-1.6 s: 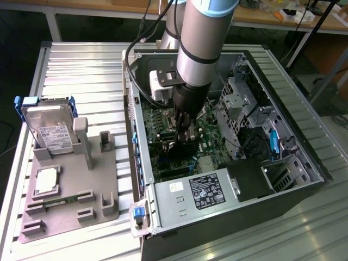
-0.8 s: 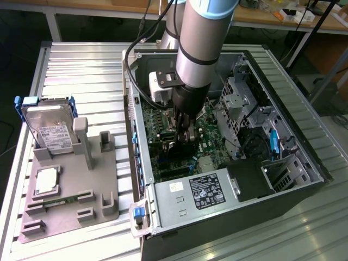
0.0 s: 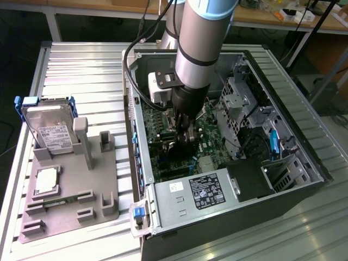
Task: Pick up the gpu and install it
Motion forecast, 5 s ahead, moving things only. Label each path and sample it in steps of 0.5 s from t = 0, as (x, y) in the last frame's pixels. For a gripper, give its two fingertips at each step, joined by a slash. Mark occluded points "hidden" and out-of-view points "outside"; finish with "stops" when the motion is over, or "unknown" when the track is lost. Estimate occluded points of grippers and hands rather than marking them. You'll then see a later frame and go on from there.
black robot gripper: (182, 145)/(190, 143) (176, 142)/(185, 140) (171, 139)/(179, 137) (165, 136)/(174, 134) (160, 134)/(168, 132) (156, 134)/(165, 132) (153, 134)/(161, 133) (150, 135)/(158, 133) stops

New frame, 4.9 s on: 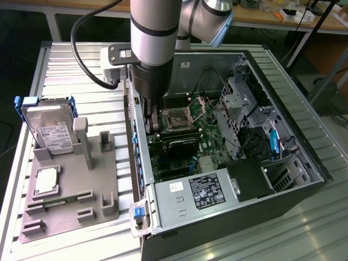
black robot gripper: (150, 134)/(157, 132) (150, 134)/(157, 133) (150, 135)/(157, 133) (150, 136)/(157, 134) (156, 136)/(164, 134) (168, 136)/(175, 134) (178, 136)/(185, 135) (185, 139)/(193, 137) (185, 141)/(193, 139) stops

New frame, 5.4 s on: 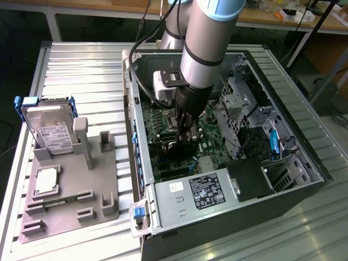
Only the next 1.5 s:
black robot gripper: (184, 144)/(192, 142) (186, 138)/(194, 136) (187, 134)/(195, 132) (188, 131)/(196, 129)

